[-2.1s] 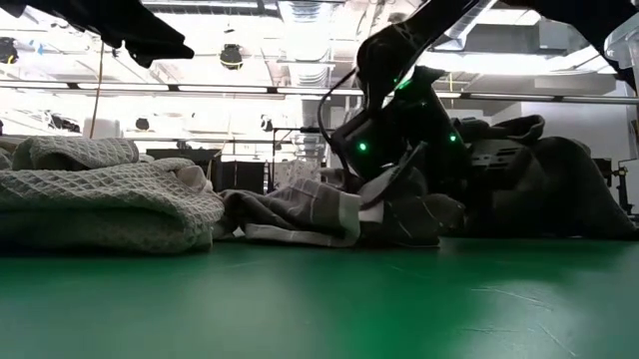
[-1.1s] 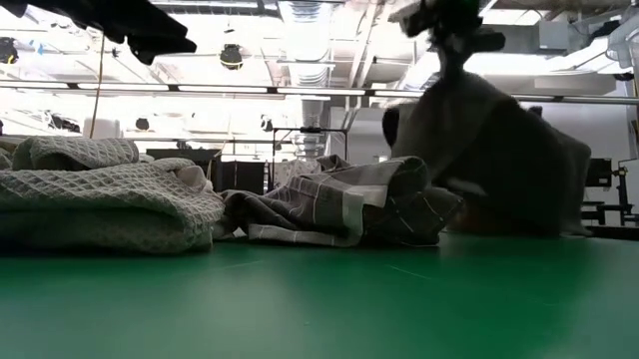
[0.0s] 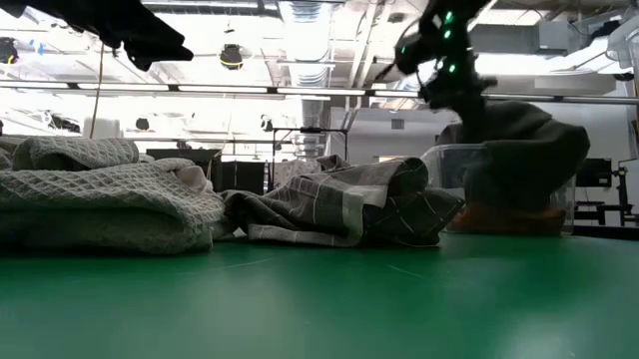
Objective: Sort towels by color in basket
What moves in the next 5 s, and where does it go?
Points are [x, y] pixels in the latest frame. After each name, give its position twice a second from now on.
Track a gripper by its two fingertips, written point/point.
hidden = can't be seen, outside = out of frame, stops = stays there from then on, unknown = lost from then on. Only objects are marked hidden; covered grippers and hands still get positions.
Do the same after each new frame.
dark gray towel: [517, 153] [519, 163] [518, 168] stops
robot's left gripper: [189, 55]/[183, 43] [180, 56]/[173, 43] [178, 53]/[171, 39] [180, 48]/[173, 36] [183, 41]/[176, 29] [182, 44]/[174, 32] [182, 43]/[175, 30] [181, 46]/[173, 34] [180, 44]/[171, 30] stops
robot's right gripper: [465, 136]/[465, 135] [437, 161]/[439, 161] [461, 107]/[471, 106] [483, 160]/[494, 157] [471, 171]/[482, 170] [477, 140]/[489, 137] [483, 174]/[493, 169] [482, 138]/[487, 133] [498, 120]/[495, 115] [535, 144]/[527, 140] [513, 130]/[513, 130]

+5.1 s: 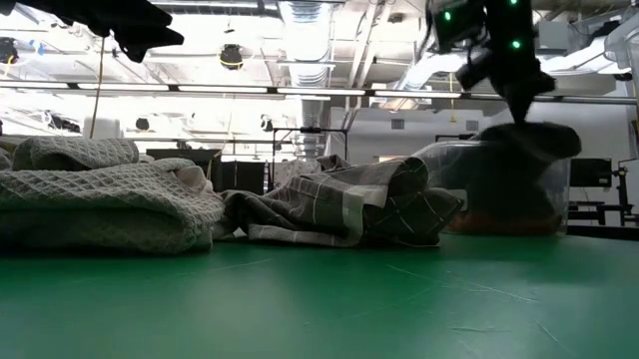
dark gray towel: [516, 169] [471, 161] [472, 161] [468, 164] [465, 175] [465, 177] [465, 176] [465, 177] [464, 178] [467, 179] [474, 179]
clear plastic bin: [492, 187] [455, 185] [455, 188] [455, 187] [455, 187] [455, 187] [455, 187] [455, 187] [455, 187] [458, 187] [463, 187]
robot's right gripper: [503, 122]/[503, 122] [456, 113]/[456, 113] [493, 108]/[493, 108] [436, 120]/[436, 120] [452, 174]/[452, 174] [461, 142]/[467, 142] [453, 139]/[466, 135] [456, 155]/[457, 155] [432, 137]/[432, 137] [441, 181]/[442, 181] [458, 173]/[462, 173]

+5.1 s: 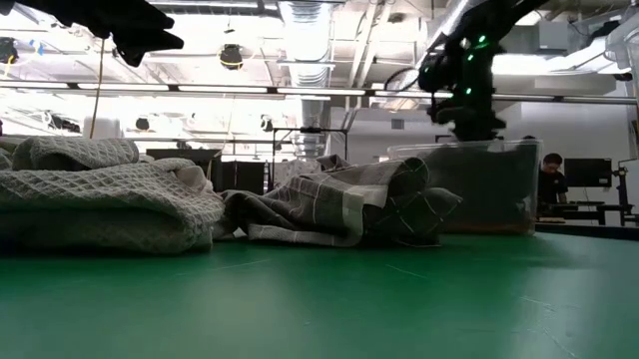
robot's left gripper: [181, 45]/[174, 30] [182, 42]/[175, 26] [180, 47]/[172, 32] [180, 48]/[172, 33] [180, 47]/[172, 33] [180, 48]/[172, 33] [179, 48]/[171, 33] [179, 49]/[171, 34] [177, 54]/[169, 38] [172, 59]/[164, 43] [178, 48]/[169, 33]
robot's right gripper: [458, 164]/[464, 164] [450, 115]/[463, 115] [435, 176]/[444, 173] [424, 136]/[433, 135] [422, 139]/[433, 139] [417, 152]/[421, 151] [398, 146]/[398, 146] [399, 157]/[400, 157] [396, 154]/[400, 157] [403, 129]/[410, 135] [444, 122]/[460, 127]

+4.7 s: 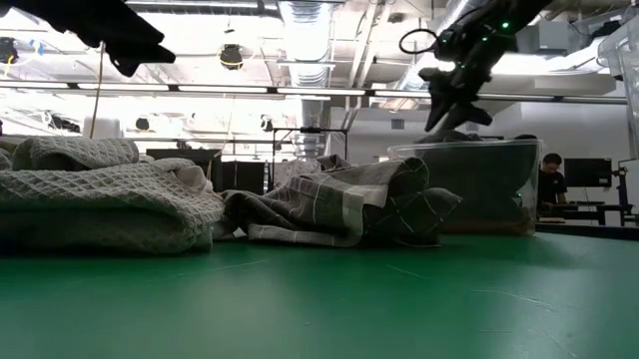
gray plaid towel: [342, 203] [342, 203] [342, 203] [342, 203] [342, 203] [342, 203] [342, 205] [342, 206] [342, 208] [387, 173] [444, 129]
robot's left gripper: [173, 59]/[164, 44] [181, 44]/[174, 30] [186, 34]/[180, 22] [184, 42]/[177, 31] [184, 42]/[177, 30] stops
robot's right gripper: [415, 130]/[424, 137] [463, 126]/[478, 125] [454, 110]/[458, 103] [441, 161]/[440, 157] [458, 107]/[458, 104] [472, 166]/[471, 164] [458, 90]/[459, 86] [365, 99]/[369, 98] [331, 190]/[329, 181] [319, 171]/[319, 171] outside

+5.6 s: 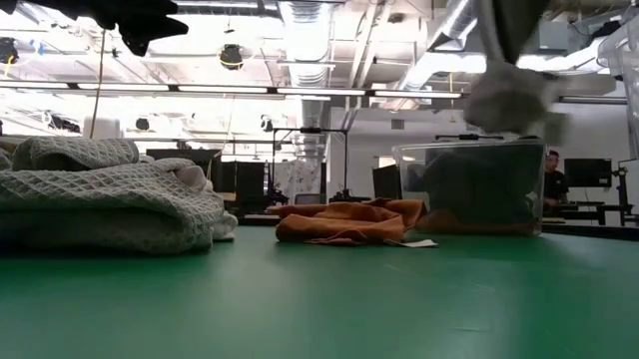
gray plaid towel: [511, 76] [448, 84] [452, 111] [459, 133] [458, 137] [460, 142] [464, 147] [468, 153] [471, 151] [474, 150] [476, 149]
robot's left gripper: [186, 30]/[178, 15] [185, 31]/[177, 16] [182, 40]/[175, 24] [181, 44]/[173, 29] [181, 44]/[173, 29] [181, 42]/[174, 27] [180, 47]/[172, 31] [179, 49]/[171, 35] stops
robot's right gripper: outside outside [459, 81]/[459, 81] [444, 148]/[444, 148] [441, 163]/[448, 165] [441, 97]/[456, 107] [395, 132]/[409, 141] [424, 188]/[437, 189] [431, 141]/[441, 141] [453, 130]/[463, 125] [455, 154]/[457, 151]

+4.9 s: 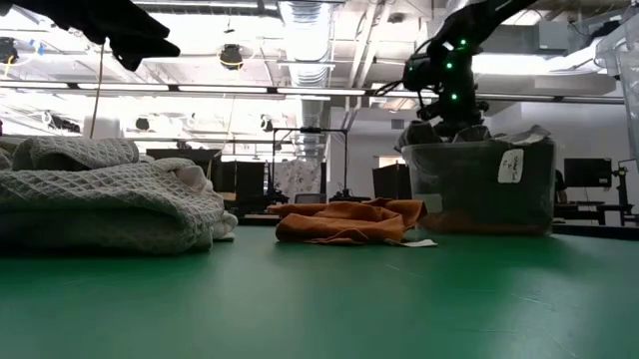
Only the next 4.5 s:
gray plaid towel: [476, 149] [476, 149] [476, 149] [476, 149] [475, 149] [474, 148] [475, 145] [477, 142] [493, 153] [485, 151]
robot's right gripper: [454, 157]/[459, 151] [459, 127]/[459, 126] [449, 159]/[449, 159] [433, 158]/[436, 160] [439, 101]/[453, 112] [402, 100]/[411, 104] [413, 140]/[417, 137] [438, 110]/[439, 110] [470, 165]/[471, 165] [450, 155]/[457, 160]

